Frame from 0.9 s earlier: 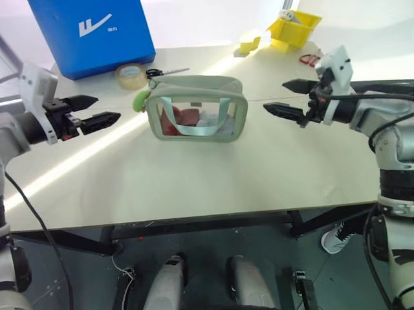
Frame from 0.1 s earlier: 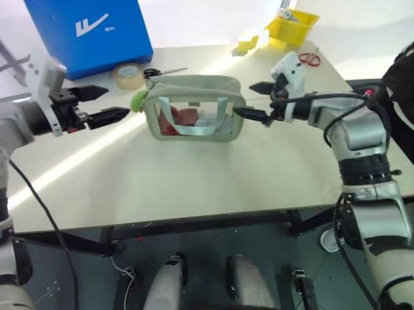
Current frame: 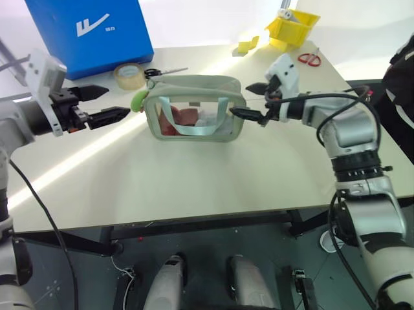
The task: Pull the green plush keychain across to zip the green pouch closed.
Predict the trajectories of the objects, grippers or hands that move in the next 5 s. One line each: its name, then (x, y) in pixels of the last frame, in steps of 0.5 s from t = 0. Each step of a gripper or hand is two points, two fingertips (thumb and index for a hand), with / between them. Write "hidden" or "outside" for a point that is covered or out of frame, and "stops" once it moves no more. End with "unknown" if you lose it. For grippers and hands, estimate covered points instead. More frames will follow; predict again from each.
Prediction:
green pouch with clear window: (195, 108) (193, 125) (191, 141) (188, 152) (186, 155) (184, 158) (184, 157) (184, 157) (186, 159) (186, 161) (184, 154)
green plush keychain: (139, 101) (138, 108) (137, 115) (147, 119) (149, 124) (157, 130) hidden hidden (162, 136) (158, 138) (145, 105)
left gripper: (109, 90)/(131, 110) (108, 94)/(130, 113) (107, 98)/(128, 117) (115, 103)/(132, 118) (138, 113)/(144, 122) (158, 121)/(156, 124) (147, 125)/(146, 128) (130, 119)/(128, 121) (133, 131)/(138, 146) (145, 130)/(143, 150) (139, 107)/(139, 115)
right gripper: (245, 88)/(229, 110) (242, 102)/(231, 116) (238, 115)/(234, 123) (236, 127)/(234, 132) (235, 134)/(233, 139) (234, 139)/(232, 145) (234, 138)/(231, 143) (234, 137)/(231, 142) (235, 136)/(232, 142) (234, 136)/(232, 141) (233, 132)/(231, 137)
human hand: outside outside outside outside outside (368, 99)/(369, 108) (381, 107)/(383, 116) (373, 105)/(375, 115) (367, 102)/(369, 111) (372, 106)/(374, 115) (374, 106)/(376, 116)

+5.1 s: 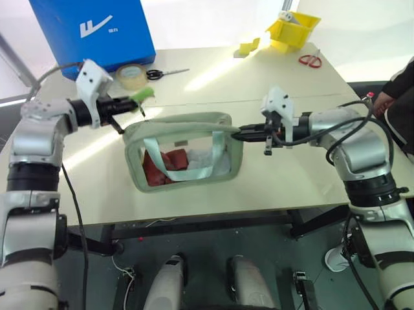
green pouch with clear window: (184, 152) (182, 147) (182, 148) (182, 148) (182, 149) (183, 149) (183, 148) (183, 146) (186, 145) (189, 144) (190, 143)
green plush keychain: (142, 97) (148, 83) (176, 108) (175, 112) (175, 114) (175, 114) (175, 112) (175, 111) (200, 103) (230, 95) (273, 108)
left gripper: (137, 101)/(138, 106) (142, 90)/(143, 96) (167, 106)/(166, 114) (154, 78)/(159, 116) (134, 114)/(143, 147) (130, 138)/(139, 165) (134, 141)/(140, 157) (138, 143)/(141, 148) (141, 142)/(144, 147) (143, 142)/(146, 146) (144, 141)/(148, 147)
right gripper: (233, 131)/(230, 136) (231, 130)/(228, 135) (231, 130)/(228, 136) (230, 130)/(228, 136) (230, 132)/(228, 137) (227, 123)/(222, 131) (217, 97)/(208, 114) (208, 72)/(195, 96) (212, 79)/(203, 94) (236, 82)/(233, 89) (277, 101)/(275, 105)
human hand: (374, 106)/(376, 116) (375, 104)/(377, 114) (378, 108)/(381, 118) (371, 100)/(375, 111) (376, 106)/(379, 116) (377, 107)/(380, 116) (377, 107)/(380, 117) (377, 107)/(380, 117) outside outside (382, 102)/(385, 112)

